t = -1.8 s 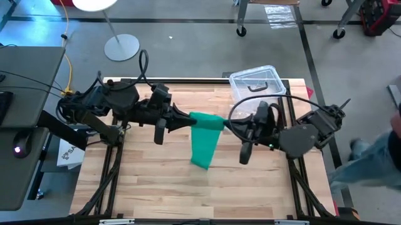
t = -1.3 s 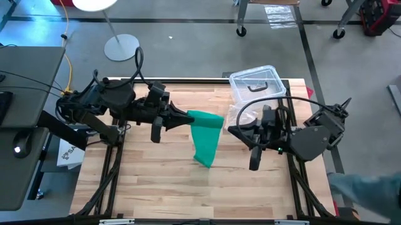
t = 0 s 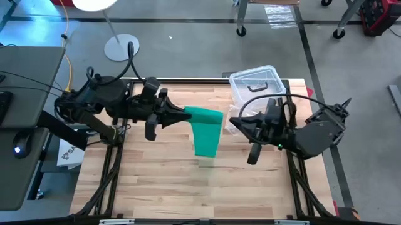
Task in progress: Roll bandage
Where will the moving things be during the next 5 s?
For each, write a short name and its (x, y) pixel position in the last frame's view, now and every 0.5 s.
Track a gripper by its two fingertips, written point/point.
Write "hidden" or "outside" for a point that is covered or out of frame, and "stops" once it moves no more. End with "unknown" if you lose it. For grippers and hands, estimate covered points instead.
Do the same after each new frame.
green bandage: (206, 129) (207, 127) (208, 128) (210, 129) (207, 129) (204, 134) (202, 137) (199, 137) (197, 137) (199, 133) (200, 135)
robot's left gripper: (191, 115)/(191, 115) (192, 113)/(191, 114) (191, 113)/(191, 114) (192, 113)/(191, 117) (188, 110)/(184, 121) (178, 109)/(173, 127) (206, 116)/(202, 137) (210, 107)/(210, 108) (202, 116)/(202, 116) (198, 143)/(197, 146) (193, 137)/(190, 150)
robot's right gripper: (230, 119)/(230, 119) (225, 130)/(227, 123) (214, 128)/(217, 118) (211, 126)/(212, 122) (211, 126)/(211, 126) (211, 130)/(211, 130) (217, 136)/(217, 135) (221, 149)/(221, 148) (223, 152)/(223, 151) (218, 131)/(218, 131) (221, 131)/(221, 130)

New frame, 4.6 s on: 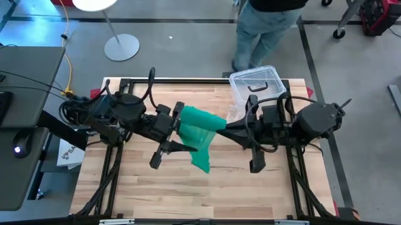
green bandage: (199, 133) (200, 135) (211, 134) (210, 131) (212, 137) (213, 141) (214, 141) (213, 140) (209, 139) (212, 141) (214, 139)
robot's left gripper: (199, 144)/(196, 150) (189, 137)/(185, 150) (176, 117)/(173, 129) (183, 115)/(179, 122) (194, 123)/(187, 131) (200, 124)/(194, 133) (202, 125)/(197, 131) (204, 129)/(202, 132) (201, 137)/(201, 137) (203, 133)/(201, 138) (205, 124)/(204, 128)
robot's right gripper: (217, 129)/(217, 129) (223, 133)/(223, 132) (228, 136)/(228, 135) (227, 134)/(227, 134) (225, 137)/(225, 137) (225, 142)/(225, 142) (224, 140)/(224, 140) (223, 138)/(223, 137) (222, 141)/(223, 133) (222, 136)/(222, 134) (221, 139)/(221, 137)

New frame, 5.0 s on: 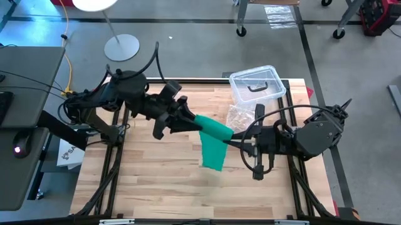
green bandage: (214, 139) (213, 140) (213, 141) (212, 141) (211, 142) (209, 143) stops
robot's left gripper: (206, 124)/(204, 128) (202, 136)/(202, 137) (204, 130)/(202, 137) (205, 126)/(205, 128) (201, 139)/(200, 140) (201, 139)/(199, 146) (203, 132)/(202, 135) (197, 145)/(197, 145) (201, 138)/(200, 143) (202, 138)/(201, 139) (201, 138)/(200, 143)
robot's right gripper: (221, 139)/(221, 137) (220, 141)/(221, 134) (221, 135)/(222, 134) (222, 141)/(222, 139) (219, 144)/(220, 136) (220, 140)/(220, 139) (219, 143)/(219, 142) (216, 145)/(217, 138) (217, 142)/(218, 141) (219, 146)/(219, 140) (219, 141)/(220, 137)

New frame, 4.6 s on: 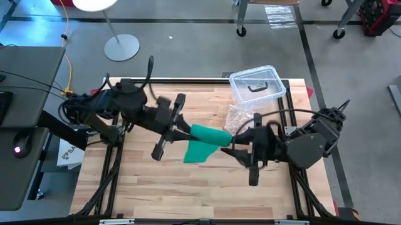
robot's right gripper: (219, 146)/(221, 138) (220, 139)/(220, 138) (220, 142)/(220, 138) (216, 144)/(218, 137) (218, 144)/(219, 142) (221, 146)/(222, 140) (219, 142)/(221, 135) (222, 146)/(222, 144) (219, 152)/(221, 142) (218, 146)/(220, 139) (221, 150)/(221, 147)

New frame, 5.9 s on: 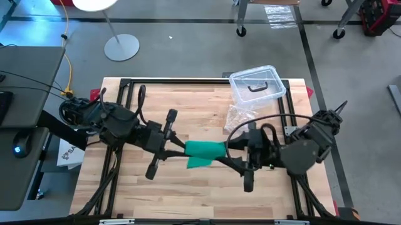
green bandage: (204, 153) (206, 154) (200, 148) (199, 137) (199, 136) (198, 139) (198, 139) (200, 135) (199, 139) (200, 141) (199, 143)
robot's left gripper: (194, 153)/(193, 156) (195, 151)/(194, 154) (188, 141)/(188, 142) (185, 134)/(185, 135) (186, 134)/(186, 135) (185, 135)/(185, 136) (187, 131)/(187, 133) (188, 133)/(188, 135) (189, 131)/(187, 139) (190, 132)/(188, 137) (188, 139)/(188, 140)
robot's right gripper: (217, 156)/(219, 145) (212, 157)/(213, 147) (230, 156)/(232, 142) (215, 151)/(218, 134) (220, 145)/(223, 128) (213, 148)/(214, 130) (212, 144)/(214, 128) (210, 141)/(213, 125) (210, 139)/(211, 135) (212, 145)/(212, 144) (209, 156)/(210, 144)

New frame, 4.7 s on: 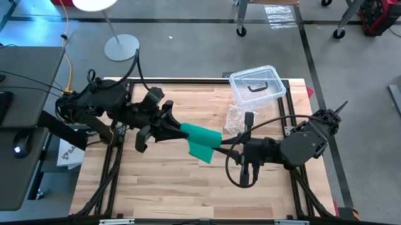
robot's left gripper: (190, 133)/(189, 135) (186, 144)/(185, 145) (186, 144)/(184, 148) (187, 133)/(185, 140) (188, 139)/(188, 140) (185, 144)/(185, 145) (185, 140)/(182, 147) (188, 142)/(187, 145) (186, 150)/(186, 150) (186, 150)/(184, 155) (190, 133)/(189, 137)
robot's right gripper: (211, 146)/(211, 143) (209, 157)/(210, 143) (208, 149)/(208, 144) (213, 146)/(213, 144) (212, 152)/(213, 145) (207, 146)/(209, 136) (209, 141)/(209, 139) (212, 148)/(212, 147) (210, 155)/(210, 146) (209, 148)/(210, 146) (214, 151)/(214, 150)

